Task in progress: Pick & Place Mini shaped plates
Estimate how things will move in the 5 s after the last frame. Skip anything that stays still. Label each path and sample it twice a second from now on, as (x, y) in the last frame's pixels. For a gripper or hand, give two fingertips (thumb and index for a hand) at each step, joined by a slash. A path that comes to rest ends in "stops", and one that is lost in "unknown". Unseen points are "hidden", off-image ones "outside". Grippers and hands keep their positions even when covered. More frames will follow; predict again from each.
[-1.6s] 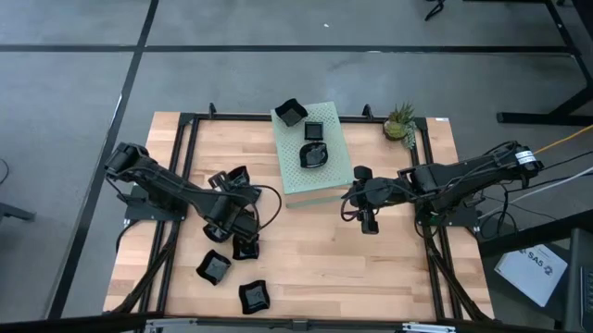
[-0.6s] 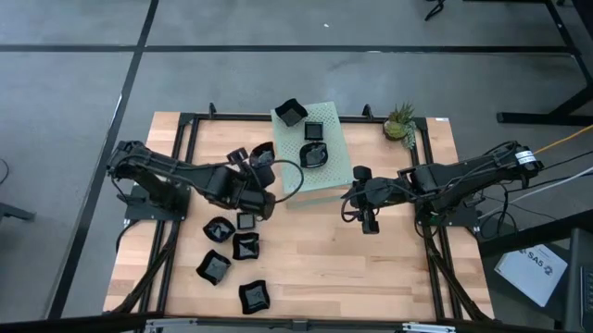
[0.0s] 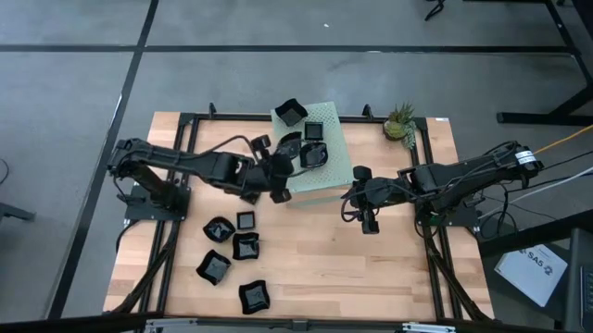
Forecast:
black wavy-edged mini plate: (290, 145) (305, 142) (320, 140) (316, 148) (313, 153) stops
robot's left gripper: (290, 160)/(290, 160) (302, 153)/(302, 153) (321, 154)/(321, 154) (316, 161)/(316, 161) (315, 165)/(315, 165) (314, 161)/(315, 164) (314, 156)/(317, 162) (306, 186)/(307, 192) (279, 224)/(280, 229) (254, 248)/(255, 254) (248, 259)/(250, 265)

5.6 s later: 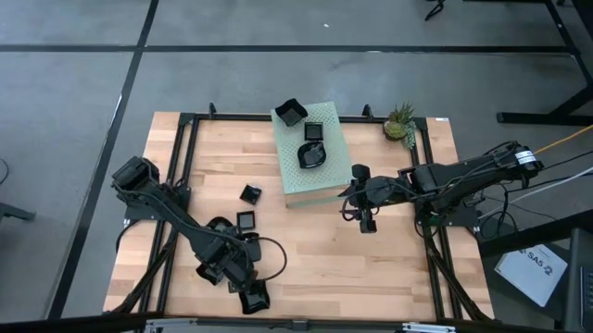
black wavy square mini plate: (246, 246) (246, 246) (246, 246) (248, 240) (251, 233) (258, 220) (270, 191) (273, 149) (275, 113) (284, 103) (291, 105)
robot's left gripper: (246, 259)/(247, 264) (246, 260)/(247, 265) (246, 259)/(247, 263) (249, 264)/(249, 264) (251, 256)/(251, 257) (259, 236)/(260, 236) (268, 205)/(268, 205) (269, 164)/(269, 164) (262, 122)/(262, 122) (272, 107)/(272, 107) (283, 113)/(283, 113)
robot's right gripper: (340, 211)/(338, 197) (340, 211)/(338, 197) (340, 211)/(338, 197) (340, 211)/(338, 197) (340, 211)/(338, 197) (340, 211)/(338, 197) (340, 211)/(338, 197) (339, 205)/(338, 191) (336, 191)/(339, 178) (335, 182)/(341, 170) (334, 180)/(339, 168)

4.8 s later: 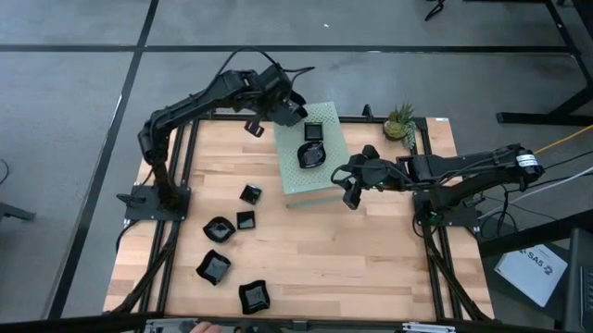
human hand: (222, 331)/(220, 327) (236, 331)/(234, 324) (249, 331)/(248, 322) (250, 329)/(253, 313) (248, 329)/(251, 312) outside outside outside outside outside outside
robot's left gripper: (279, 111)/(279, 112) (283, 114)/(283, 114) (283, 115)/(283, 115) (283, 115)/(283, 115) (283, 113)/(282, 115) (281, 107)/(279, 112) (279, 115)/(278, 121) (268, 160)/(269, 165) (268, 204)/(269, 210) (268, 259)/(269, 265) (267, 307)/(267, 313)
robot's right gripper: (334, 180)/(340, 169) (334, 179)/(340, 168) (334, 177)/(340, 166) (334, 178)/(340, 166) (334, 177)/(340, 165) (335, 173)/(341, 162) (335, 173)/(341, 161) (333, 186)/(336, 173) (335, 200)/(335, 186) (338, 219)/(336, 204) (340, 227)/(338, 212)

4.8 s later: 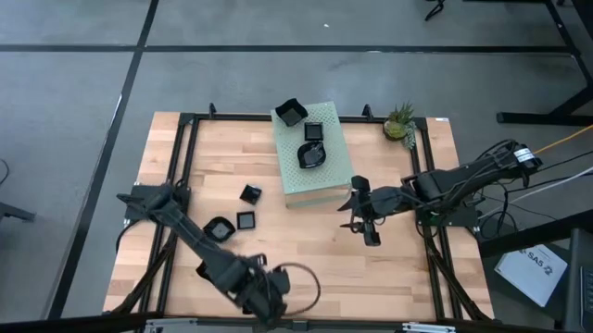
black wavy square mini plate: (254, 297) (254, 297) (254, 297) (254, 297) (254, 297) (254, 296) (255, 295) (258, 277) (261, 259) (266, 230) (269, 197)
robot's left gripper: (270, 295)/(271, 300) (262, 317)/(263, 323) (257, 312)/(258, 316) (257, 309)/(258, 313) (258, 306)/(259, 311) (257, 307)/(258, 311) (257, 307)/(257, 309) (256, 305)/(256, 305) (262, 279)/(262, 279) (269, 243)/(269, 243) (271, 211)/(271, 211)

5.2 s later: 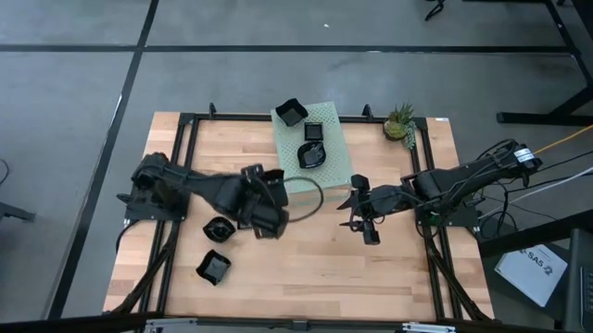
black wavy square mini plate: (271, 184) (271, 145) (286, 115) (289, 105) (295, 112) stops
robot's left gripper: (271, 197)/(271, 197) (267, 157)/(267, 157) (271, 127)/(271, 127) (278, 112)/(278, 112) (286, 117)/(286, 118) (286, 116)/(286, 116) (284, 115)/(284, 115) (287, 114)/(285, 119) (290, 121)/(288, 126) (286, 159)/(286, 164) (281, 189)/(283, 194)
robot's right gripper: (340, 225)/(337, 210) (336, 212)/(335, 198) (331, 198)/(333, 184) (330, 181)/(334, 168) (329, 180)/(334, 168) (329, 180)/(334, 168) (329, 180)/(334, 168) (329, 179)/(334, 166) (330, 177)/(335, 164) (329, 187)/(332, 173) (330, 190)/(331, 176)

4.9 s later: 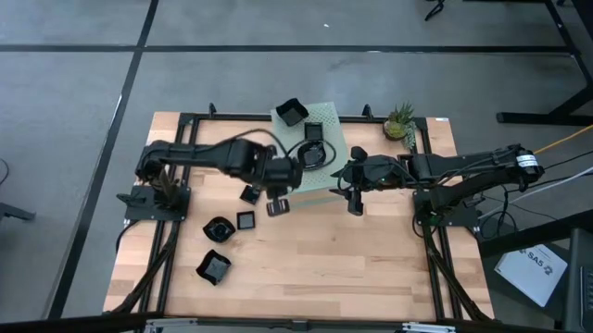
robot's left gripper: (283, 183)/(285, 188) (270, 210)/(272, 215) (249, 240)/(252, 245) (225, 261)/(229, 266) (223, 272)/(230, 280) (224, 274)/(231, 281) (217, 274)/(224, 280) (219, 276)/(222, 279) (222, 279)/(222, 279) (237, 285)/(237, 285) (254, 272)/(254, 272)

